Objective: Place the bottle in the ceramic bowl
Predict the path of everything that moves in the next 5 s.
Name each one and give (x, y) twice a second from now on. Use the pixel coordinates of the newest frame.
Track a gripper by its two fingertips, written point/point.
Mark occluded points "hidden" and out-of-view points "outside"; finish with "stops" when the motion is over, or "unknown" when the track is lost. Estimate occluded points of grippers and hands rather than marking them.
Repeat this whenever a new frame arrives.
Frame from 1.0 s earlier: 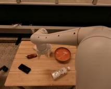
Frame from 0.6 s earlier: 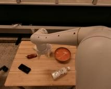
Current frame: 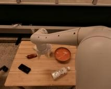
robot's right gripper: (39, 59)/(50, 58) (39, 59)/(50, 58) (39, 59)/(50, 58) (43, 61)/(54, 60) (51, 64)/(61, 65) (53, 66)/(63, 68) (55, 68)/(65, 71) (56, 70)/(66, 73) (56, 70)/(66, 73) (55, 70)/(65, 73) (58, 71)/(63, 73)

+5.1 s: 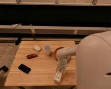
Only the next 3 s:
white-labeled plastic bottle: (59, 75) (62, 74) (63, 69) (62, 60) (62, 53) (62, 53) (61, 54)
robot's right gripper: (58, 71)/(63, 73) (63, 72)/(63, 72) (64, 66)/(64, 66) (62, 58)/(63, 58) (60, 52)/(64, 52) (58, 50)/(66, 51) (57, 52)/(65, 53)

